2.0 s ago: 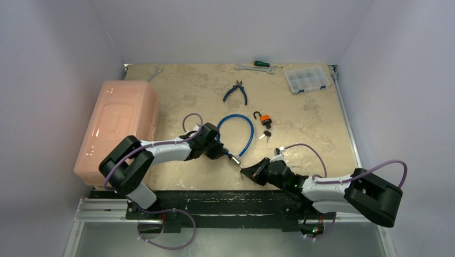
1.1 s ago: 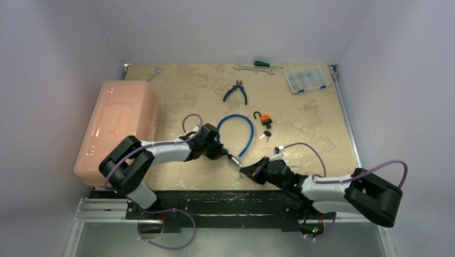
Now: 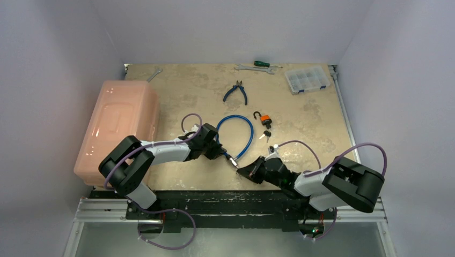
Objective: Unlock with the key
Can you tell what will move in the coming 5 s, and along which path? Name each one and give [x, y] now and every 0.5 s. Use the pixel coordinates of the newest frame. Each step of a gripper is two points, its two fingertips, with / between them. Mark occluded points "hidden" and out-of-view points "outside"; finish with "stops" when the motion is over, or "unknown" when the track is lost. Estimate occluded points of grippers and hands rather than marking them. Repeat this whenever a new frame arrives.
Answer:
robot's left gripper: [224, 152]/[225, 151] [225, 152]/[226, 150] [225, 152]/[226, 150] [223, 153]/[224, 152] [224, 154]/[225, 153] [225, 154]/[226, 153] [226, 154]/[227, 153] [225, 153]/[226, 152] [224, 151]/[226, 150] [218, 159]/[230, 150] [222, 158]/[230, 151]
robot's right gripper: [238, 170]/[238, 171] [237, 167]/[237, 167] [237, 167]/[237, 167] [235, 167]/[235, 167] [231, 166]/[236, 168] [235, 165]/[240, 167] [237, 168]/[239, 169] [238, 167]/[238, 167] [239, 164]/[239, 164] [235, 162]/[235, 162] [231, 163]/[232, 163]

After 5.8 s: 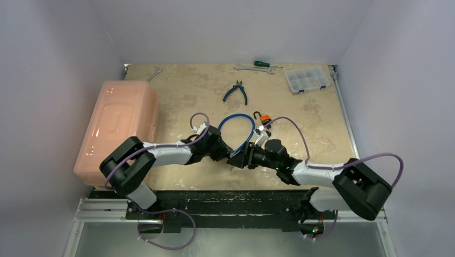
robot's right gripper: [227, 161]/[234, 161] [230, 163]/[235, 163] [232, 164]/[235, 165] [231, 164]/[232, 164] [233, 160]/[233, 160] [235, 158]/[235, 157] [234, 152]/[242, 150] [231, 162]/[236, 161] [231, 159]/[235, 159] [230, 158]/[233, 158] [230, 157]/[230, 157]

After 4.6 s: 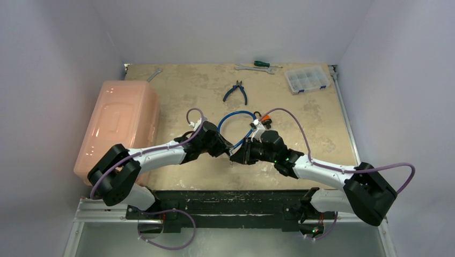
blue cable lock: [237, 133] [234, 126] [228, 112] [219, 96] [213, 84] [221, 84] [226, 91] [232, 98] [232, 102] [236, 105] [238, 107]
small silver keys on a ring: [231, 160] [230, 156] [227, 148] [225, 139] [224, 133] [223, 132] [227, 142] [227, 146] stops
robot's left gripper: [228, 149]/[231, 145] [226, 146]/[229, 143] [225, 132]/[227, 129] [224, 116]/[225, 114] [225, 109]/[225, 109] [225, 108]/[225, 107] [227, 115]/[228, 115] [226, 121]/[228, 119] [225, 124]/[227, 122] [227, 126]/[230, 125] [227, 127]/[230, 126]
robot's right gripper: [230, 158]/[232, 158] [229, 155]/[229, 155] [228, 143]/[228, 143] [225, 132]/[225, 132] [226, 127]/[225, 127] [225, 126]/[223, 128] [232, 128]/[225, 140] [240, 135]/[239, 137] [248, 137]/[259, 136] [239, 132]/[251, 129] [236, 125]/[245, 124]

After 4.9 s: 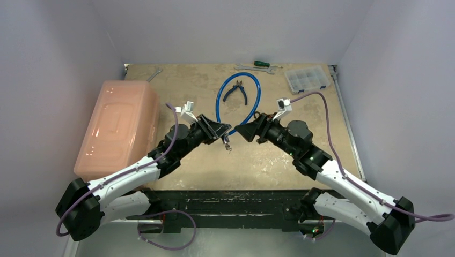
blue cable lock: [238, 107] [237, 108] [236, 108] [233, 111] [223, 123] [218, 125] [216, 124] [214, 124] [212, 125] [216, 131] [215, 131]
small silver keys on a ring: [228, 148] [228, 148] [227, 148] [220, 152] [209, 152] [202, 151] [195, 151] [188, 151] [175, 148] [165, 143] [165, 143]
robot's left gripper: [227, 127]/[230, 126] [227, 129]/[230, 127] [226, 130]/[229, 129] [216, 132]/[220, 130] [202, 142]/[207, 140] [193, 135]/[198, 133] [190, 137]/[195, 135] [183, 136]/[200, 131] [176, 125]/[197, 119] [164, 108]/[188, 103] [156, 114]/[180, 114]
robot's right gripper: [236, 126]/[246, 125] [238, 123]/[238, 123] [239, 121]/[240, 121] [241, 122]/[242, 122] [233, 144]/[234, 144] [227, 137]/[229, 137] [227, 137]/[228, 138] [223, 134]/[236, 138] [229, 121]/[244, 123] [247, 102]/[266, 101] [266, 111]/[285, 110]

